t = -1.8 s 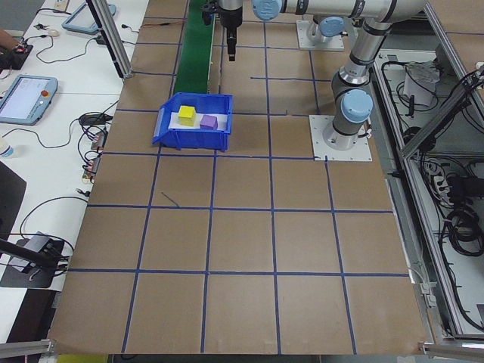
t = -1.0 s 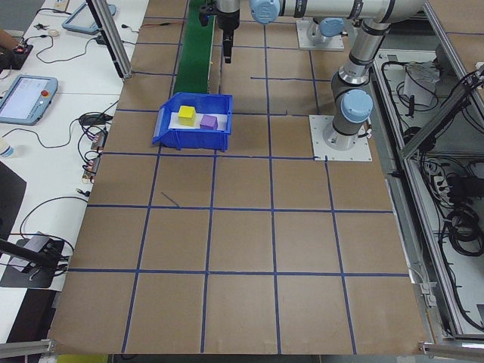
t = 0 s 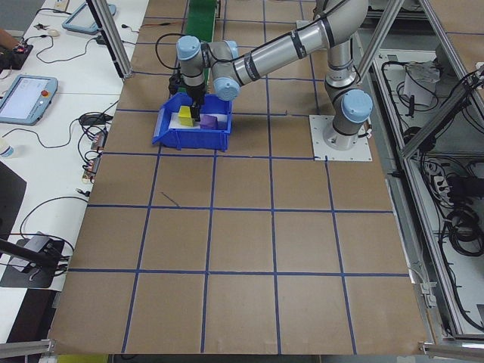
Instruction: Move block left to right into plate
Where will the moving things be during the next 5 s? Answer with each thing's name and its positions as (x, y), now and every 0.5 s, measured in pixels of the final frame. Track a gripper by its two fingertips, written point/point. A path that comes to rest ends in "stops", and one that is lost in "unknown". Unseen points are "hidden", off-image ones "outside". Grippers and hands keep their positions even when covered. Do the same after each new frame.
purple block: (209, 123) (209, 123) (208, 122) (203, 117) (199, 103) (195, 89) (191, 76) (190, 78) (189, 77) (190, 73) (191, 69)
left gripper: (197, 122)/(196, 113) (200, 125)/(199, 116) (202, 127)/(202, 118) (198, 121)/(199, 114) (194, 107)/(195, 100) (190, 92)/(192, 85) (186, 77)/(188, 71) (187, 80)/(188, 74) (184, 78)/(186, 71) (179, 83)/(181, 76) (173, 103)/(173, 95)

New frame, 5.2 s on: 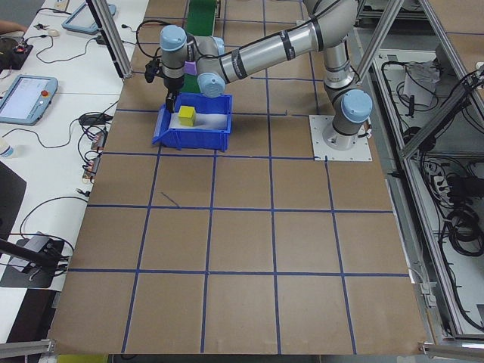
purple block: (191, 67) hidden hidden hidden hidden hidden (195, 38) (196, 34) (196, 31) (197, 27) (197, 24)
left gripper: (170, 113)/(170, 104) (172, 115)/(172, 106) (173, 117)/(173, 108) (175, 119)/(175, 110) (175, 119)/(175, 110) (175, 119)/(175, 110) (175, 119)/(175, 110) (177, 120)/(176, 112) (179, 122)/(178, 113) (181, 123)/(180, 114) (183, 124)/(182, 114)

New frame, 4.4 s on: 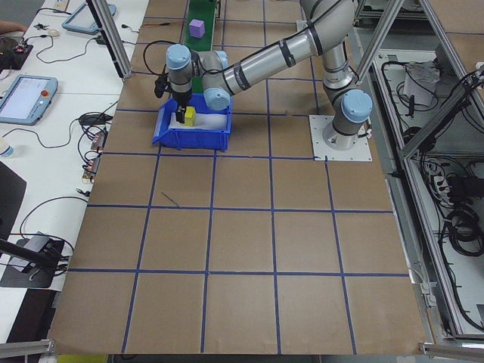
purple block: (197, 28) (197, 24) (198, 21) (198, 17) (199, 14) (199, 13) (200, 9) (200, 7) hidden hidden hidden
yellow block: (187, 116) (187, 116) (187, 116) (187, 116) (187, 116) (187, 116) (186, 116) (184, 117) (182, 110) (185, 81) (188, 73)
left gripper: (181, 123)/(180, 114) (182, 124)/(182, 114) (184, 124)/(183, 115) (186, 125)/(185, 115) (183, 123)/(183, 114) (183, 123)/(183, 114) (185, 122)/(185, 114) (184, 122)/(184, 114) (182, 114)/(182, 107) (186, 84)/(186, 77) (188, 76)/(188, 70)

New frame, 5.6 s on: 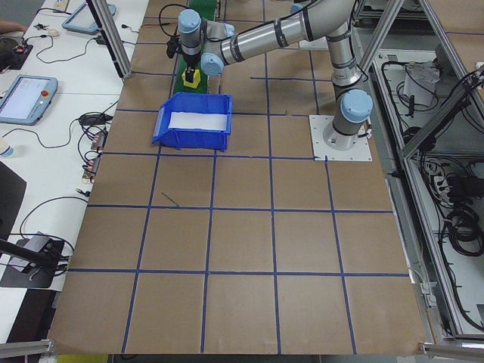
yellow block: (191, 79) (192, 73) (193, 68) (194, 63) (194, 59) (194, 54) (195, 50) (195, 46) (196, 43) (197, 39) (197, 35)
left gripper: (190, 82)/(190, 76) (202, 77)/(202, 70) (214, 71)/(214, 64) (227, 65)/(227, 58) stops

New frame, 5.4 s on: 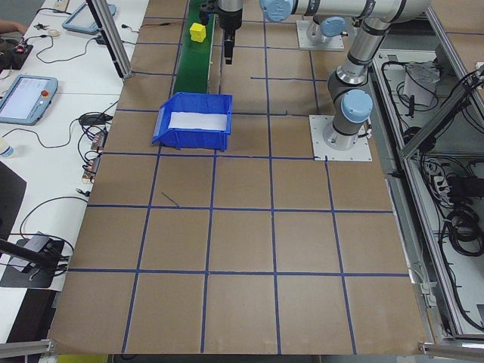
yellow block: (197, 33) (198, 29) (199, 25) (200, 21) (200, 18) (200, 15) hidden hidden hidden hidden hidden

